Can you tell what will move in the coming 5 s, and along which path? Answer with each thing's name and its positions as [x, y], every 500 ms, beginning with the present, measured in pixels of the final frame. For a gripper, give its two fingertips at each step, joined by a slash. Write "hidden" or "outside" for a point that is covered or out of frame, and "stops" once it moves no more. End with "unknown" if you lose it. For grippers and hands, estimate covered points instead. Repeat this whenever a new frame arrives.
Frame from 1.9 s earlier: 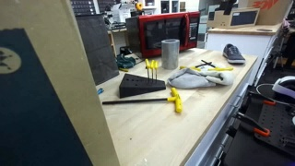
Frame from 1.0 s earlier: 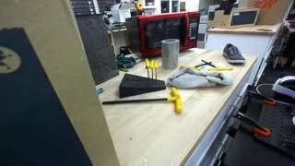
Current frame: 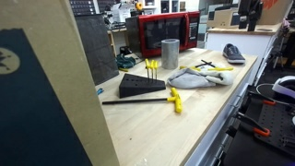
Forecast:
gripper: [249, 32]/[242, 29] [235, 35]/[216, 37] [212, 34]/[186, 39] [221, 38]/[198, 45] [228, 49]/[208, 55] [229, 57]/[209, 59] [230, 58]/[210, 60] [233, 62]/[213, 64] [235, 66]/[216, 68] stops

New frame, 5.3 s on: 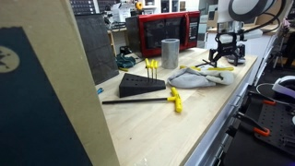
gripper: [234, 66]/[216, 68] [225, 67]/[216, 68] [220, 69]/[217, 69] [221, 68]/[218, 68] [219, 68]/[216, 68] [219, 64]/[208, 63] [225, 66]/[206, 65] [221, 68]/[209, 68] [223, 68]/[209, 68] [223, 68]/[209, 68] [218, 70]/[213, 70]

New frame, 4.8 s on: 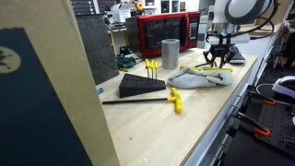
yellow T-handle hex key: [217, 68] [218, 67] [219, 65] [219, 63] [215, 62] [212, 61] [213, 60] [219, 62] [220, 64] [217, 67] [217, 67]
gripper: [220, 70]/[212, 70] [218, 69]/[214, 69] [221, 68]/[218, 68] [219, 65]/[216, 65] [214, 61]/[210, 61] [209, 62]/[206, 61] [212, 64]/[209, 63] [220, 64]/[216, 64] [223, 66]/[217, 66] [228, 63]/[211, 62] [228, 64]/[208, 62]

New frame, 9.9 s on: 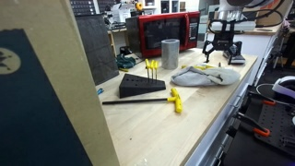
gripper: [228, 64]/[208, 62] [222, 65]/[202, 64] [227, 61]/[209, 63] [223, 65]/[207, 66] [222, 61]/[207, 61] [224, 57]/[209, 56] stops

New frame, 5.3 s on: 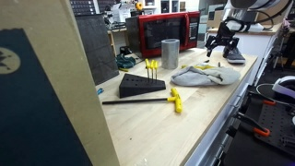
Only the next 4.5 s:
gripper: [224, 57]/[209, 56] [224, 57]/[209, 56] [224, 57]/[209, 56] [224, 57]/[209, 56] [224, 57]/[209, 56] [223, 55]/[209, 55] [220, 55]/[206, 55] [213, 56]/[203, 54] [212, 60]/[204, 57] [215, 64]/[208, 62]

